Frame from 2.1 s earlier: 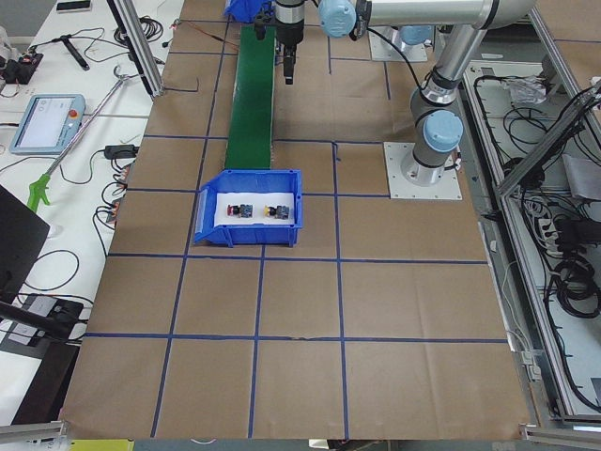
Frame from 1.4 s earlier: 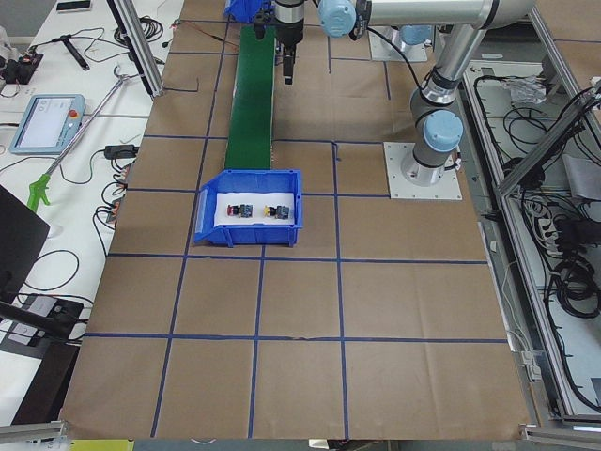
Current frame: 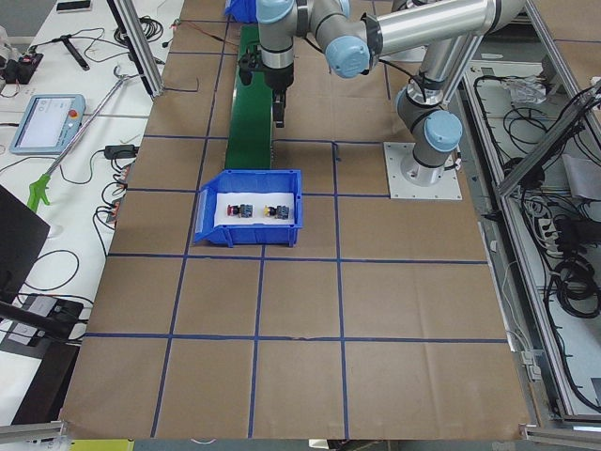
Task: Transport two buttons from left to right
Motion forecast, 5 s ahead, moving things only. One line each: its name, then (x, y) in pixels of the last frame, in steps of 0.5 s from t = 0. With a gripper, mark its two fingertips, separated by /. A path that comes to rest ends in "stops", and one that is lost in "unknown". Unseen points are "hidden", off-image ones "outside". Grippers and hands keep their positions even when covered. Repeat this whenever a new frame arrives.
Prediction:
yellow push button: (277, 212) (277, 212) (277, 212) (277, 212) (277, 212) (277, 212) (277, 212) (275, 208) (269, 192) (262, 171) (256, 139)
robot's left gripper: (280, 138)/(282, 116) (276, 187)/(277, 162) (264, 203)/(266, 178) (262, 210)/(264, 187) (264, 218)/(266, 195) (268, 222)/(270, 199) (270, 219)/(271, 204) (269, 215)/(270, 207) (262, 200)/(262, 191) (255, 184)/(256, 175) (245, 143)/(246, 135)

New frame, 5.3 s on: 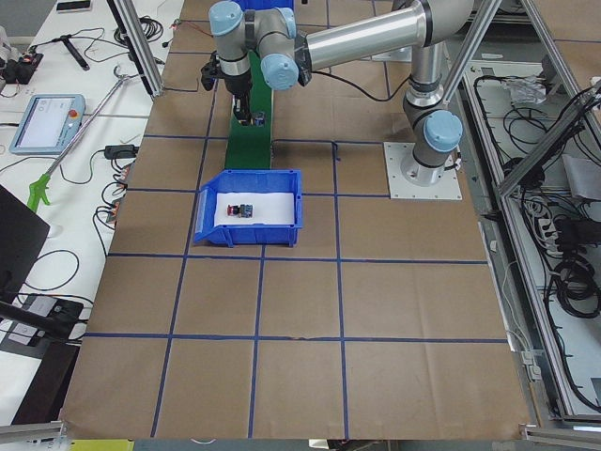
yellow push button: (253, 118) (251, 125) (249, 132) (247, 138) (247, 135) (248, 130) (248, 126) (248, 121) hidden hidden (249, 110)
robot's left gripper: (246, 124)/(247, 117) (245, 133)/(246, 126) (244, 143)/(244, 136) (241, 144)/(242, 134) (236, 134)/(238, 115) (246, 114)/(247, 95) (243, 132)/(245, 112) (242, 173)/(244, 150) (238, 196)/(242, 172) (236, 210)/(239, 187) (236, 221)/(238, 198)

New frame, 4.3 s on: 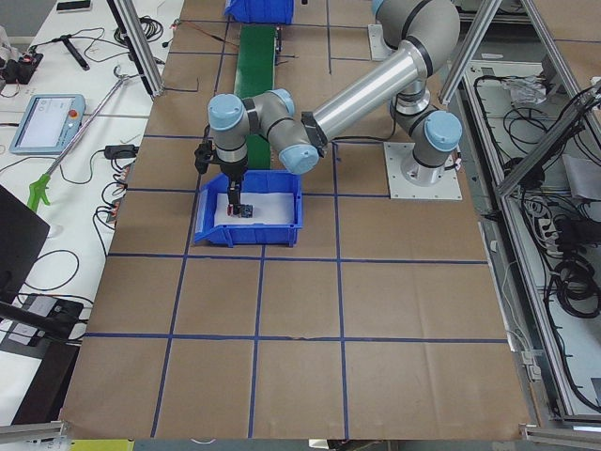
yellow push button: hidden (249, 111) (250, 106) (250, 102) (250, 98) (251, 94) (251, 90) (251, 87) (251, 83) (252, 80) hidden
red push button: (240, 210) (240, 210) (240, 210) (240, 208) (238, 205) (238, 197) (242, 177) (245, 156) (248, 134) (250, 120) (250, 127)
robot's left gripper: (237, 206)/(240, 182) (235, 218)/(238, 195) (237, 226)/(239, 203) (238, 222)/(240, 206) (236, 215)/(237, 205) (237, 205)/(238, 194) (248, 179)/(250, 168) (248, 163)/(248, 152) (246, 134)/(247, 125) (250, 127)/(250, 118) (251, 135)/(251, 126)
robot's right gripper: (305, 4)/outside (305, 4)/outside (303, 5)/outside (302, 6)/outside (294, 12)/outside (289, 15)/(288, 2) (285, 17)/(284, 4) (279, 22)/(278, 9) (274, 26)/(274, 13) stops

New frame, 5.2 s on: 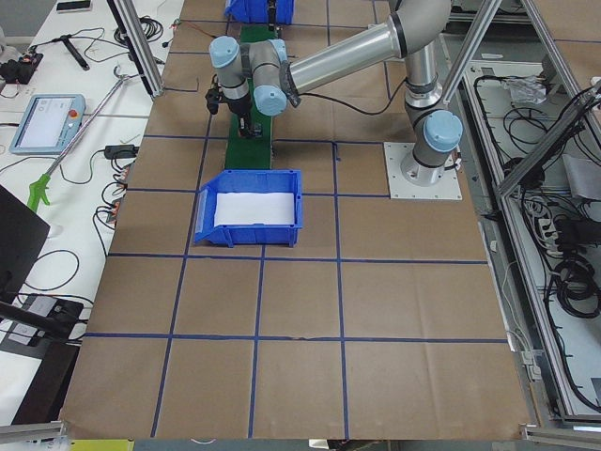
red push button: (250, 130) (247, 131) (244, 133) (242, 135) (242, 131) (242, 126) (243, 121) (243, 117) (244, 112) (244, 107) (244, 103)
robot's left gripper: (249, 138)/(249, 130) (242, 144)/(244, 136) (240, 147)/(241, 135) (237, 142)/(239, 122) (252, 116)/(254, 96) (280, 89)/(278, 69) (287, 81)/(286, 62) stops
robot's right gripper: (271, 31)/(271, 18) (263, 37)/(263, 24) (257, 39)/(258, 26) (256, 38)/(257, 26) (254, 39)/(256, 27) (255, 42)/(257, 31) (255, 50)/(259, 40) (254, 54)/(259, 44) (258, 48)/(259, 42) (258, 21)/(259, 14) outside

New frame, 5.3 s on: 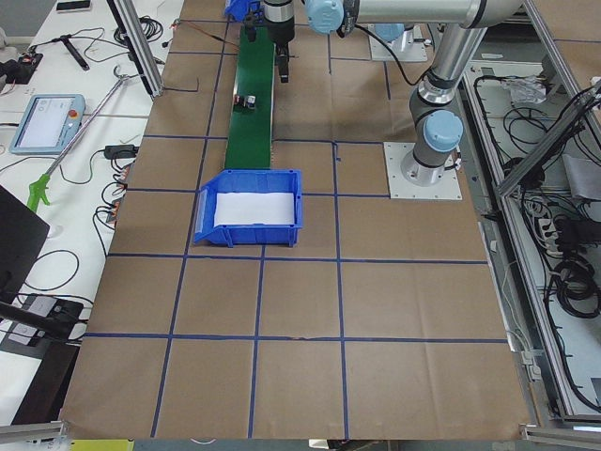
red push button: (244, 101) (245, 97) (245, 93) (246, 90) (246, 86) (247, 82) (247, 78) (247, 74) (248, 70) (248, 67) (248, 63)
robot's right gripper: outside outside (276, 1)/outside (279, 7)/(278, 1) (277, 6)/outside outside outside outside outside (259, 3)/outside (259, 5)/outside

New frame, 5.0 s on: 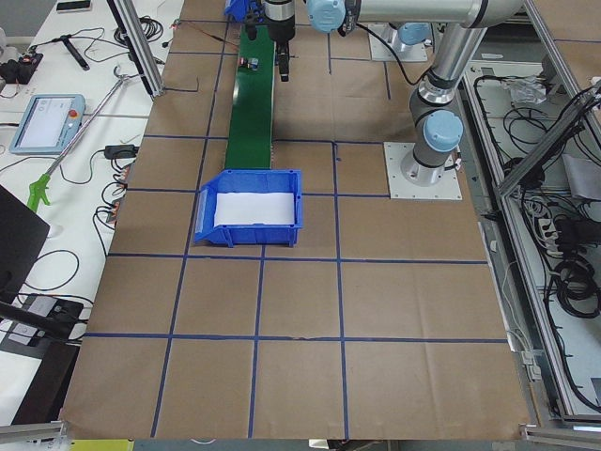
red push button: (248, 63) (248, 60) (249, 56) (249, 53) (249, 50) (250, 48) (250, 46) hidden hidden hidden hidden
robot's right gripper: (259, 5)/outside (259, 7)/outside (256, 21)/(260, 9) (251, 31)/(255, 20) (247, 42)/(251, 31) (249, 47)/(253, 36) (251, 50)/(254, 40) (254, 36)/(255, 31) outside outside outside

